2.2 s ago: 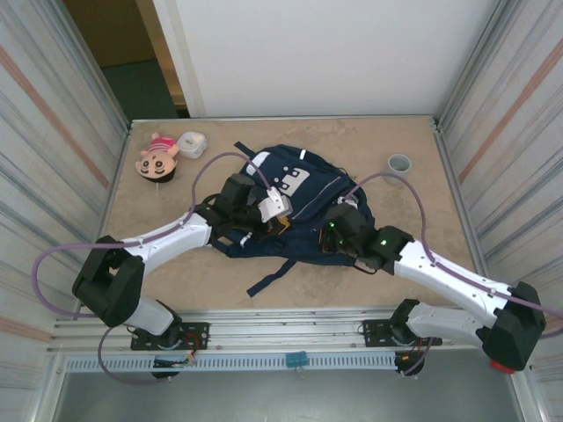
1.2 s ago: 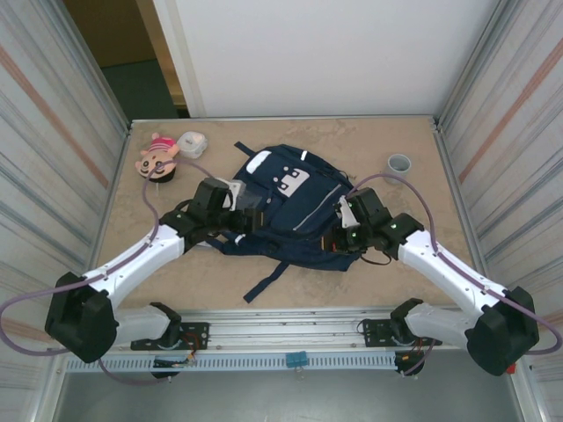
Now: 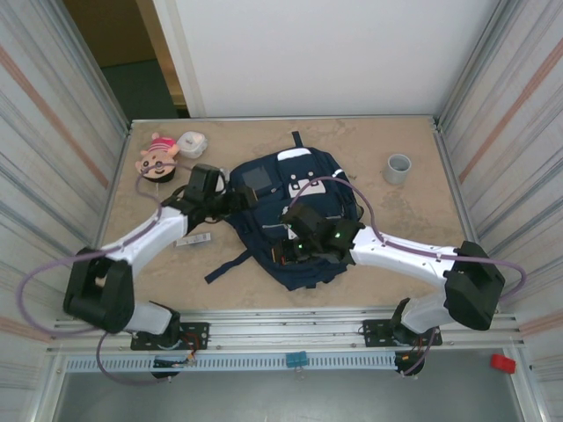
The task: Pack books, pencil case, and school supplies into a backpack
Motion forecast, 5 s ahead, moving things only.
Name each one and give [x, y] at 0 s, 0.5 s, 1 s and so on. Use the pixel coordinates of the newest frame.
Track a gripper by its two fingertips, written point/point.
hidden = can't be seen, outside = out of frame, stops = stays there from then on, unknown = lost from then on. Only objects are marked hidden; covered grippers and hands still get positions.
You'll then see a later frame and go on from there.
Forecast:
navy blue backpack: [292, 215] [290, 216] [288, 216] [286, 216] [282, 216] [279, 216] [278, 217] [279, 219] [280, 225] [282, 233] [282, 241]
robot's left gripper: [237, 207]/[254, 199] [247, 241]/[255, 232] [258, 237]/[260, 233] [248, 235]/[248, 234] [237, 235]/[243, 227] [259, 223]/[273, 233] [299, 231]/[304, 248] [301, 241]/[301, 243] [294, 240]/[294, 241] [289, 245]/[289, 247] [289, 236]/[288, 261]
robot's right gripper: [275, 255]/[276, 255] [273, 257]/[274, 257] [273, 257]/[273, 257] [292, 246]/[292, 246] [317, 243]/[318, 243] [315, 244]/[315, 244] [316, 242]/[317, 242] [319, 241]/[319, 241] [338, 230]/[339, 231] [344, 210]/[345, 210] [345, 199]/[355, 202]

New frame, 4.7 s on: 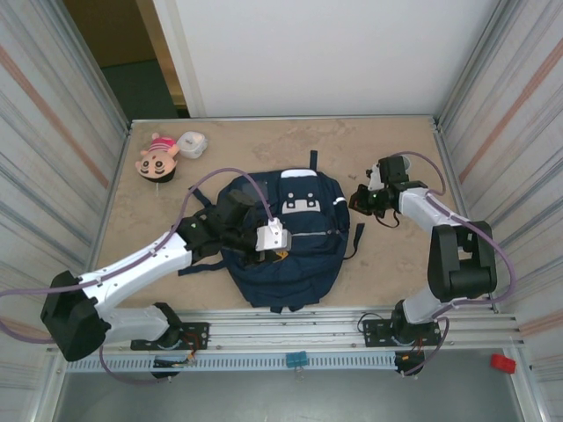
robot's left gripper: [287, 252]/[287, 254] [286, 234]/[286, 262] [268, 242]/[267, 273] [269, 249]/[268, 276] [264, 241]/[264, 242] [260, 235]/[260, 236] [262, 234]/[262, 235] [260, 232]/[260, 233] stops
robot's right gripper: [350, 204]/[351, 205] [343, 200]/[356, 203] [339, 217]/[353, 217] [338, 216]/[353, 214] [336, 217]/[353, 213] [320, 229]/[332, 225] [315, 221]/[324, 217] [320, 227]/[327, 224] [317, 219]/[329, 212] [313, 223]/[320, 220] [321, 232]/[327, 229]

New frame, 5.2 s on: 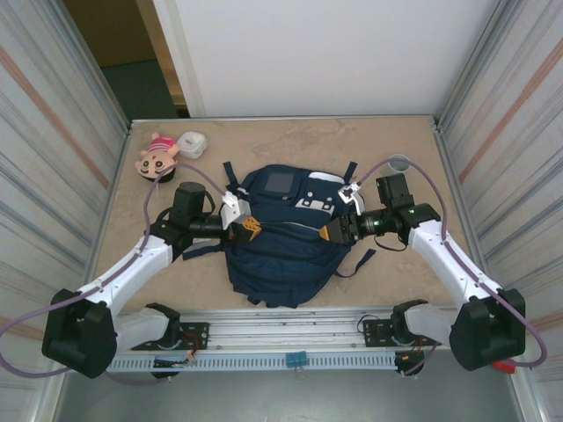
robot's left gripper: [260, 228]/[260, 229] [260, 227]/[260, 229] [260, 225]/[261, 227] [260, 225]/[261, 226] [261, 225]/[261, 226] [260, 225]/[261, 226] [259, 223]/[259, 224] [259, 218]/[262, 230] [293, 222]/[292, 249] [299, 237]/[299, 239] [288, 233]/[288, 235]
robot's right gripper: [321, 232]/[328, 229] [323, 231]/[325, 231] [318, 221]/[328, 222] [318, 224]/[330, 223] [320, 235]/[325, 235] [320, 234]/[325, 234] [319, 224]/[320, 225] [319, 222]/[320, 223] [318, 222]/[319, 223] [316, 218]/[319, 220] [309, 220]/[318, 220]

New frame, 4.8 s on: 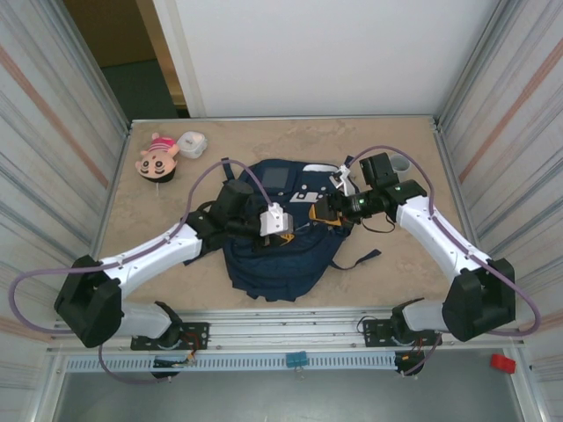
navy blue backpack: [284, 229] [282, 229] [282, 227] [284, 225] [287, 222] [288, 222] [284, 218] [280, 212] [282, 211] stops
robot's left gripper: [293, 235]/[293, 236] [285, 231]/[285, 233] [285, 228]/[285, 230] [291, 220]/[292, 222] [283, 203]/[289, 226] [272, 216]/[275, 238] [272, 224]/[272, 225] [273, 212]/[273, 213] [278, 213]/[278, 214] [282, 213]/[282, 214] [285, 216]/[285, 217]
robot's right gripper: [310, 215]/[320, 218] [308, 223]/[315, 220] [311, 224]/[311, 224] [311, 226]/[311, 225] [321, 224]/[321, 224] [321, 223]/[322, 223] [325, 214]/[326, 214] [317, 209]/[318, 209] [294, 216]/[294, 216] [311, 206]/[322, 212] [310, 191]/[317, 202]

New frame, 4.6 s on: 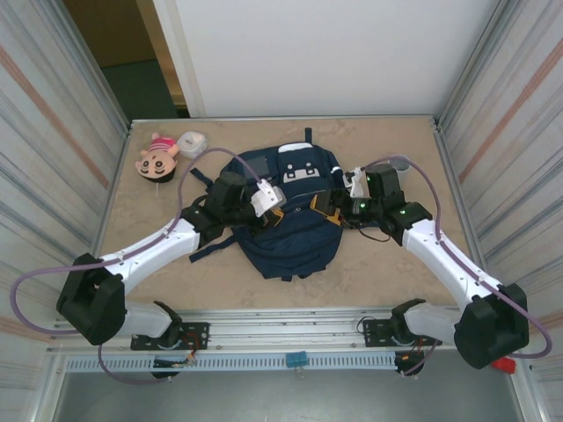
robot's left gripper: [283, 214]/[283, 215] [285, 216]/[285, 218] [285, 218]/[285, 219] [286, 214]/[290, 222] [271, 236]/[286, 240] [275, 237]/[292, 240] [282, 226]/[292, 228] [283, 228]/[283, 228] [267, 233]/[268, 233] [281, 232]/[281, 232] [261, 220]/[262, 220]
robot's right gripper: [312, 204]/[322, 213] [309, 189]/[317, 202] [311, 189]/[318, 202] [312, 197]/[313, 199] [310, 200]/[311, 201] [304, 201]/[305, 203] [303, 201]/[304, 202] [311, 199]/[312, 201] [322, 191]/[325, 197] [297, 202]/[300, 207] [305, 191]/[306, 193]

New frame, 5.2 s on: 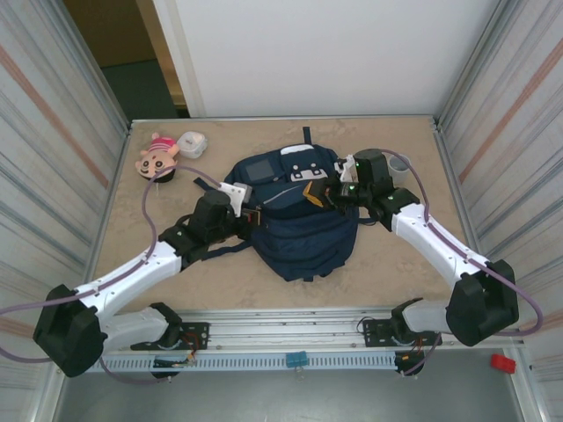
clear pencil case with white label: hidden [184, 241] [184, 241] [184, 241] [184, 241] [184, 240] [196, 238] [222, 235] [236, 232] [242, 228] [297, 208]
robot's left gripper: [257, 214]/[257, 214] [243, 203]/[256, 204] [188, 226]/[206, 205] [186, 259]/[193, 229] [186, 260]/[191, 232] [189, 254]/[192, 235] [194, 245]/[195, 229] [229, 243]/[232, 228] [240, 242]/[242, 226] [243, 240]/[244, 223] [239, 217]/[253, 196]
robot's right gripper: [306, 191]/[307, 193] [299, 189]/[300, 191] [299, 210]/[313, 219] [307, 220]/[328, 228] [307, 222]/[328, 229] [305, 222]/[326, 229] [301, 214]/[319, 218] [264, 230]/[278, 231] [253, 233]/[263, 234] [254, 233]/[258, 233] [319, 194]/[321, 196]

